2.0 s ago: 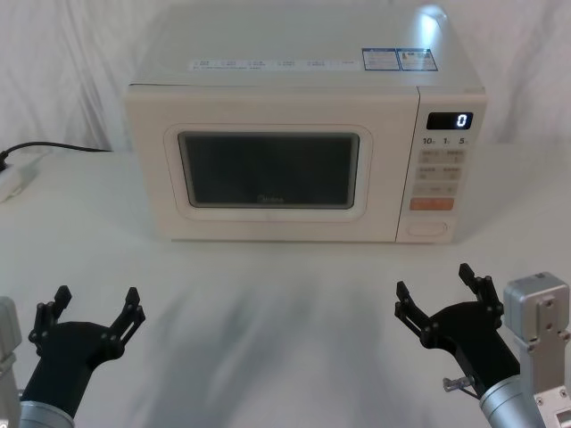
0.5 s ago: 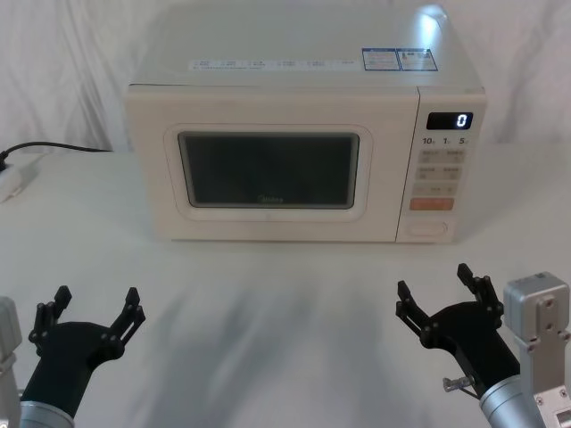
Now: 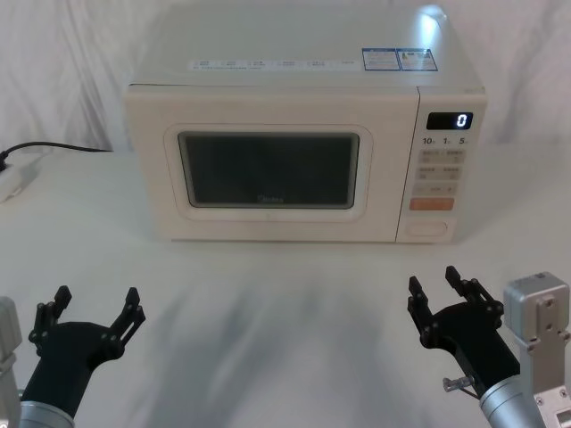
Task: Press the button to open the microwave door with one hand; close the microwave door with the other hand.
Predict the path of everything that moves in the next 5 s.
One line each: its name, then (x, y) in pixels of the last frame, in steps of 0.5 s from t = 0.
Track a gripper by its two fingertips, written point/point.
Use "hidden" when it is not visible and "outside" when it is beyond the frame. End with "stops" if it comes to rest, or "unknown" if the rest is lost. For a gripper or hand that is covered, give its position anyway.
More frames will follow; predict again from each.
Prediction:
right gripper: (413, 278)/(451, 267) (434, 276)/(443, 273) (435, 264)/(443, 262) (431, 253)/(438, 252) (424, 243)/(431, 242) (421, 236)/(427, 235) (422, 233)/(429, 232) (424, 230)/(430, 229) (428, 228)/(434, 227) stops

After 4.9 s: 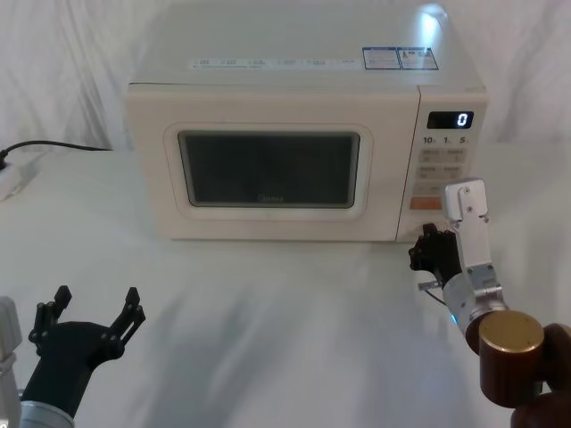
white microwave door: (276, 162) (276, 162) (276, 162) (277, 162) (277, 170) (263, 213) (226, 248) (209, 254) (199, 257) stops
right gripper: (426, 226)/(432, 225) (425, 224)/(431, 223) (425, 222)/(431, 221) (425, 221)/(432, 220) (428, 221)/(434, 221) (436, 223)/(442, 222) (436, 222)/(442, 221) (429, 228)/(435, 227) (428, 232)/(434, 230) (438, 233)/(453, 231) (450, 237)/(485, 232)

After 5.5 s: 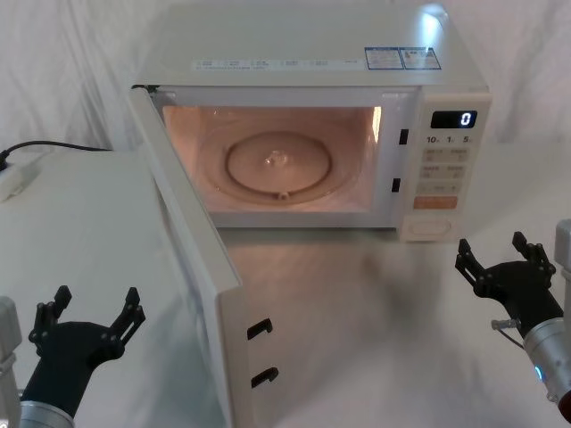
left gripper: (64, 288)/(133, 289) (64, 288)/(133, 289) (64, 288)/(133, 289) (64, 288)/(133, 289) (64, 288)/(133, 289) (64, 288)/(133, 289) (69, 287)/(128, 288) (83, 282)/(119, 284) (103, 278)/(115, 280) (120, 261)/(128, 264) (141, 241)/(148, 244)

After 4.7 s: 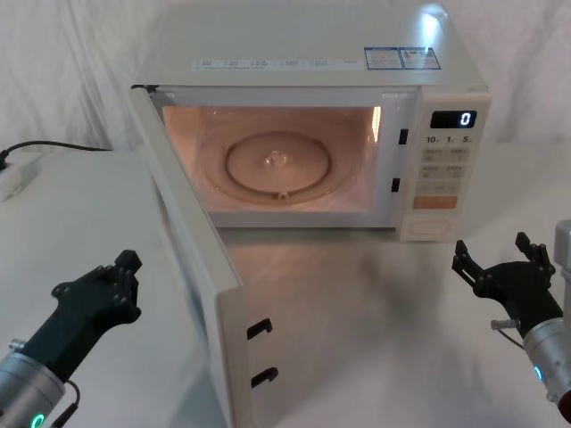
white microwave door: (199, 257) (206, 255) (214, 253) (232, 242) (251, 224) (267, 204) (273, 191) (276, 182) (278, 173) (279, 166) (277, 164)
left gripper: (127, 252)/(135, 255) (150, 234)/(157, 237) (173, 215)/(180, 219) (198, 194)/(206, 197) (225, 173)/(233, 176) (252, 153)/(260, 156) (259, 142)/(267, 144) (262, 136)/(269, 138) (264, 131)/(271, 133) (265, 127)/(272, 129) (264, 126)/(271, 128)

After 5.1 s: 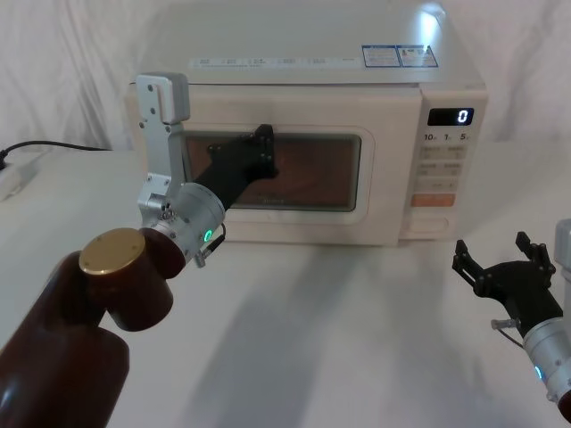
left gripper: (263, 126)/(270, 128) (261, 115)/(269, 117) (264, 111)/(271, 113) (262, 114)/(269, 115) (239, 127)/(247, 129) (204, 144)/(211, 145) (153, 171)/(166, 172) (104, 206)/(135, 205) (72, 240)/(125, 236) (67, 254)/(128, 249) (69, 255)/(129, 250)

